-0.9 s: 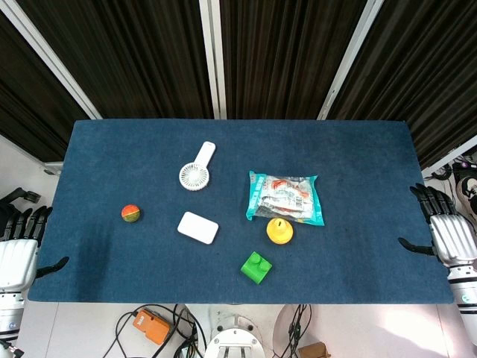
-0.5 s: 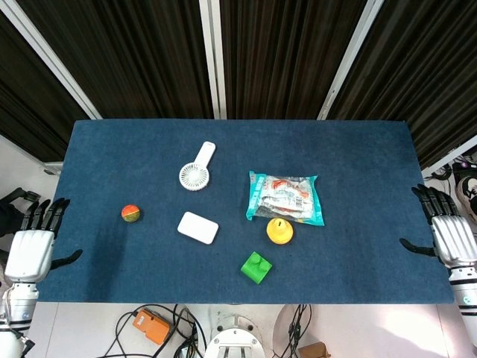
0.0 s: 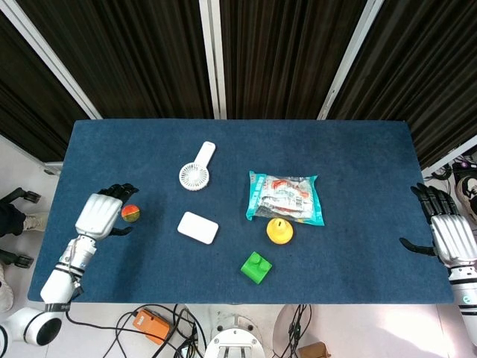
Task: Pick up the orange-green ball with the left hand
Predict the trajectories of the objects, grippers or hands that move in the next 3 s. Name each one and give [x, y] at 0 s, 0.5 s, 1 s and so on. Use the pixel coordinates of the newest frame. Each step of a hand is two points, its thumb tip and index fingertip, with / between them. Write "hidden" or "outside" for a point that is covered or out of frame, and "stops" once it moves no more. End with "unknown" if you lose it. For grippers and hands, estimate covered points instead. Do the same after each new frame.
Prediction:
orange-green ball: [130, 213] [130, 213] [133, 216] [158, 237] [187, 257] hidden [183, 255]
left robot hand: [133, 228]/[138, 190] [138, 225]/[141, 197] [140, 226]/[141, 203] [163, 247]/[168, 225] [187, 269]/[201, 248] [189, 276]/[209, 251] [168, 259]/[187, 218]

